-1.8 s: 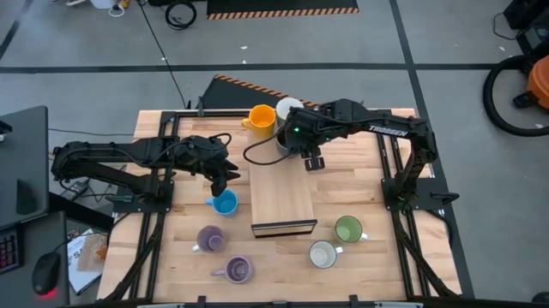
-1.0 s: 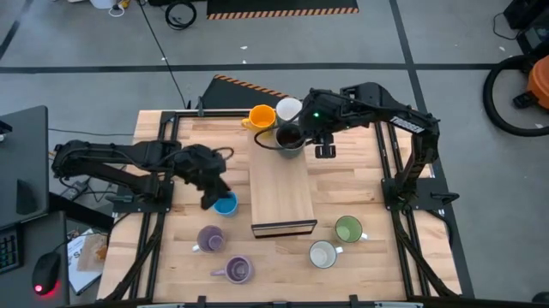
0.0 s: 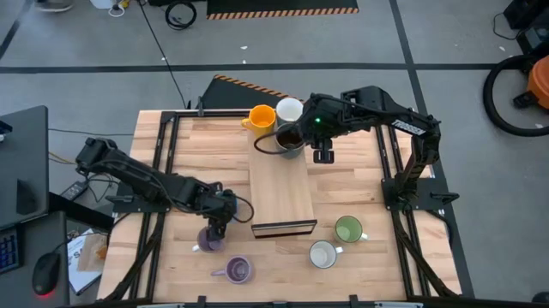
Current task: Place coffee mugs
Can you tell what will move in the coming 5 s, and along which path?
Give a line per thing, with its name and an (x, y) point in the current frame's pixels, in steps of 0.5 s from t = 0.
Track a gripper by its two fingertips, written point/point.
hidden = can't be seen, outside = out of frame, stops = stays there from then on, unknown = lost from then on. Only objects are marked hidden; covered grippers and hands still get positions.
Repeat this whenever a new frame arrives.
blue mug: (224, 204) (224, 204) hidden (228, 158) (249, 141) (256, 146) (259, 147) stops
robot's left gripper: (226, 213)/(226, 221) (226, 210)/(227, 216) (219, 201)/(219, 202) (228, 166)/(228, 168) (248, 152)/(248, 154) (258, 158)/(258, 161) (260, 157)/(260, 160) (263, 153)/(263, 159) (262, 151)/(264, 158) (264, 149)/(266, 156) (266, 145)/(268, 153)
robot's right gripper: (307, 140)/(307, 129) (306, 143)/(306, 132) (306, 143)/(306, 131) (306, 143)/(306, 131) (307, 142)/(307, 130) (318, 131)/(320, 119) stops

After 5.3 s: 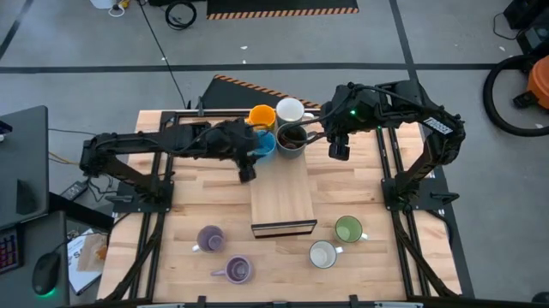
green mug: (349, 229) (349, 229) (349, 229) hidden hidden hidden hidden hidden (335, 181) (315, 169) (304, 168)
robot's left gripper: (264, 149)/(266, 157) (248, 188)/(247, 196) (246, 193)/(246, 202) (251, 185)/(251, 194) (254, 168)/(254, 177) (253, 166)/(254, 176) (254, 165)/(254, 175) (254, 164)/(254, 174) (254, 163)/(254, 173) (255, 160)/(255, 170) (255, 159)/(255, 169)
robot's right gripper: (318, 134)/(320, 122) (323, 180)/(321, 168) (333, 222)/(331, 211) (344, 249)/(344, 238) (346, 247)/(346, 236) (348, 246)/(348, 238) (351, 240)/(351, 239) (355, 222)/(355, 221) (342, 199)/(342, 198) (317, 181)/(317, 179) (304, 182)/(304, 181)

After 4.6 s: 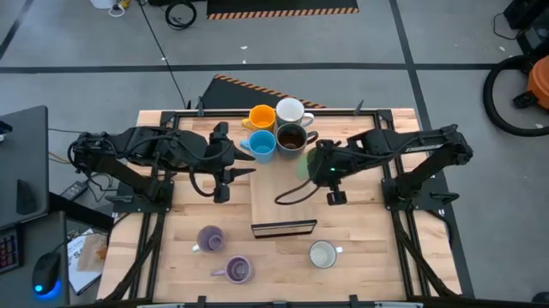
green mug: (311, 166) (302, 168) (298, 169) stops
robot's right gripper: (314, 179)/(313, 178) (304, 183)/(303, 181) (302, 183)/(302, 181) (303, 183)/(302, 181) (302, 182)/(302, 180) (302, 183)/(301, 180) (301, 182)/(299, 176) (302, 179)/(299, 170) stops

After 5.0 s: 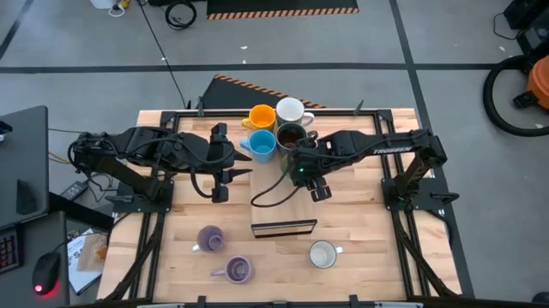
purple mug with white handle: (210, 240) (210, 240) hidden hidden hidden hidden hidden hidden (245, 169) (256, 173) (259, 173)
robot's left gripper: (251, 160)/(252, 170) (251, 160)/(252, 171) (233, 193)/(234, 202) (218, 232)/(218, 240) (213, 243)/(216, 249) (217, 244)/(221, 250) (218, 244)/(220, 246) (219, 220)/(220, 222) (242, 181)/(242, 182) (259, 190)/(259, 192) (260, 185)/(260, 187)
robot's right gripper: (304, 181)/(300, 168) (304, 180)/(301, 167) (312, 165)/(313, 151) (320, 150)/(324, 136) (320, 153)/(323, 139) stops

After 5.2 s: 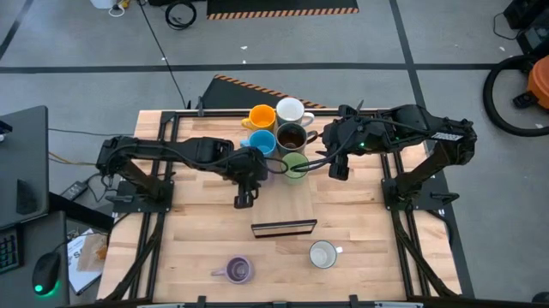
robot's left gripper: (260, 184)/(260, 186) (264, 180)/(265, 186) (267, 176)/(268, 183) (270, 176)/(271, 182) (265, 170)/(266, 176) (252, 198)/(251, 205) (247, 211)/(246, 218) (248, 209)/(246, 216) (251, 197)/(250, 204) (252, 178)/(251, 186) (251, 176)/(250, 184)
robot's right gripper: (316, 152)/(319, 137) (316, 151)/(318, 137) (316, 151)/(318, 137) (315, 151)/(318, 137) (315, 152)/(318, 137) (318, 177)/(318, 163) (322, 224)/(319, 210) (325, 264)/(320, 250) (331, 278)/(326, 265) (332, 272)/(327, 260) (328, 268)/(325, 260)

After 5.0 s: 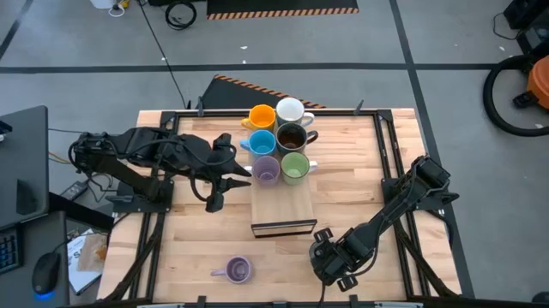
robot's left gripper: (251, 176)/(250, 184) (250, 175)/(249, 183) (250, 168)/(250, 176) (250, 168)/(250, 176) (250, 168)/(250, 176) (249, 168)/(249, 176) (248, 169)/(247, 177) (247, 170)/(247, 178) (247, 170)/(247, 178) (247, 170)/(246, 178) (243, 187)/(242, 195)
robot's right gripper: (328, 268)/(325, 260) (339, 264)/(339, 263) (352, 229)/(352, 227) (334, 204)/(334, 203) (310, 214)/(310, 212) (302, 217)/(301, 215) (302, 217)/(301, 215) (302, 217)/(301, 215) (304, 216)/(304, 214) (305, 217)/(302, 209) (298, 214)/(295, 203)

